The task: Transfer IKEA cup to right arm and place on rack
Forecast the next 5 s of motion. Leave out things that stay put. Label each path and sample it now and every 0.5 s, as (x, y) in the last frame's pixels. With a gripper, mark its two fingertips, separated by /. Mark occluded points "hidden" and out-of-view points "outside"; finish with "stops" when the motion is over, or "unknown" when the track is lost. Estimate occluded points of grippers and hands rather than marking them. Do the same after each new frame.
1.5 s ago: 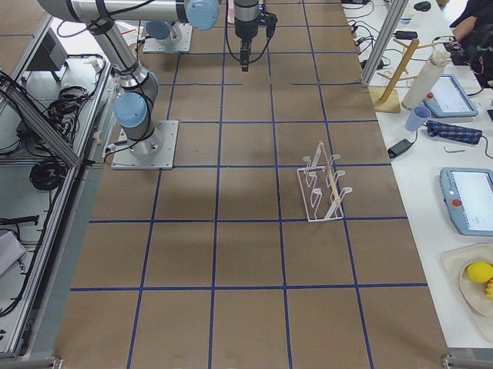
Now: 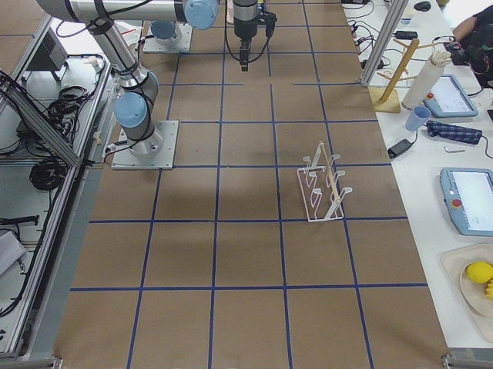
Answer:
robot's left gripper: outside outside outside outside outside/(259, 4) (265, 1)/(259, 6) (262, 4)/(260, 6) (261, 4)/(261, 4) outside outside outside
robot's right gripper: (247, 55)/(245, 71) (248, 55)/(245, 71) (246, 56)/(244, 72) (243, 53)/(241, 69) (244, 32)/(241, 53) outside/(244, 21) outside/(253, 10) outside/(261, 5) stops

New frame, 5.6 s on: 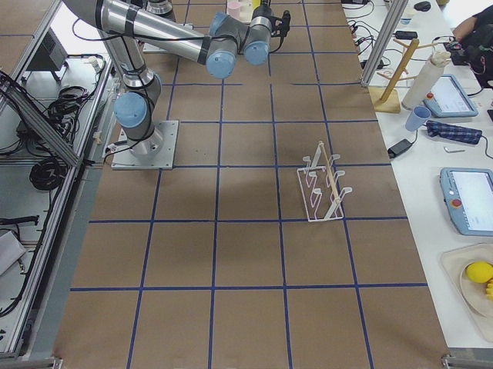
robot's right gripper: outside/(266, 8) outside/(265, 6) outside/(258, 3) outside/(254, 3) outside/(250, 0) outside outside outside outside/(263, 14) (262, 17)/(257, 36) (259, 39)/(256, 57)

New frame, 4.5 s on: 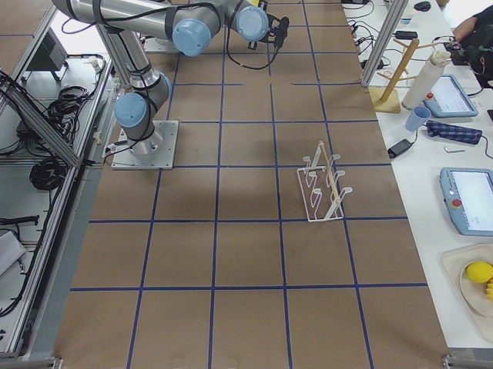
light blue cup: hidden hidden hidden (257, 85) (264, 105) (268, 119) (273, 125) (277, 127) (286, 134) (295, 141) (299, 147)
robot's right gripper: (262, 16)/(257, 35) (259, 38)/(256, 56) (258, 55)/(257, 72) (257, 71)/(259, 87) (266, 93)/(268, 108) (273, 110)/(276, 124) (275, 113)/(279, 127) (280, 115)/(284, 129) (292, 123)/(297, 137) (299, 131)/(304, 145) (302, 137)/(307, 150)

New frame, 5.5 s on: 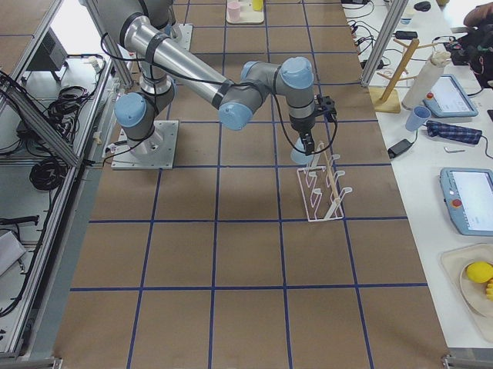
light blue cup: (302, 151) (304, 155) (303, 159) (301, 162) stops
robot's right gripper: (304, 141)/(309, 154) (305, 145)/(310, 159) (304, 149)/(308, 163) (303, 153)/(307, 167) (301, 151)/(307, 170) (297, 141)/(303, 161) (272, 98)/(274, 118) (257, 59)/(258, 77) (245, 49)/(245, 64) (243, 53)/(242, 69) (242, 53)/(240, 69)

